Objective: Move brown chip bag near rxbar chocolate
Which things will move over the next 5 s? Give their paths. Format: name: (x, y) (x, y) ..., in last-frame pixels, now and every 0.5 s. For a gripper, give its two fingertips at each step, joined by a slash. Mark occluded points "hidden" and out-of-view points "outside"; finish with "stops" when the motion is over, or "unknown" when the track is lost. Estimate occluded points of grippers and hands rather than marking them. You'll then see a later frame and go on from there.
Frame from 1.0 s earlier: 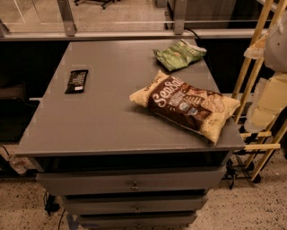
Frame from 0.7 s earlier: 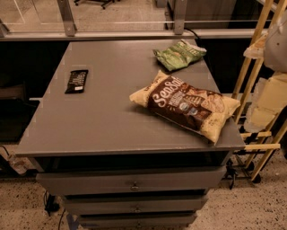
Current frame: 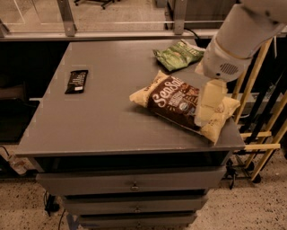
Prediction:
brown chip bag: (185, 105) (184, 104) (177, 97) (172, 89) (169, 81) (160, 74) (139, 71) (107, 57) (87, 49) (84, 46) (85, 46)
robot gripper with yellow fingers: (200, 124)/(196, 71) (176, 124)/(173, 82) (167, 111)/(166, 80) (162, 97)/(163, 75) (159, 87)/(161, 67) (152, 80)/(152, 60) (133, 76)/(131, 57) (104, 62)/(101, 45) (86, 54)/(83, 37) (82, 51)/(80, 35) (81, 50)/(79, 35)

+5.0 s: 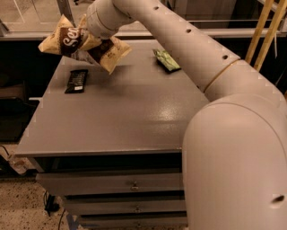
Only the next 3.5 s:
brown chip bag: (85, 46) (89, 49) (90, 52) (89, 54) stops
robot gripper with yellow fingers: (81, 50)/(79, 35) (83, 52)/(82, 36) (84, 54)/(83, 36) (83, 55)/(83, 35) (85, 59)/(83, 28) (88, 65)/(84, 18) (91, 64)/(87, 9) (99, 64)/(96, 8)

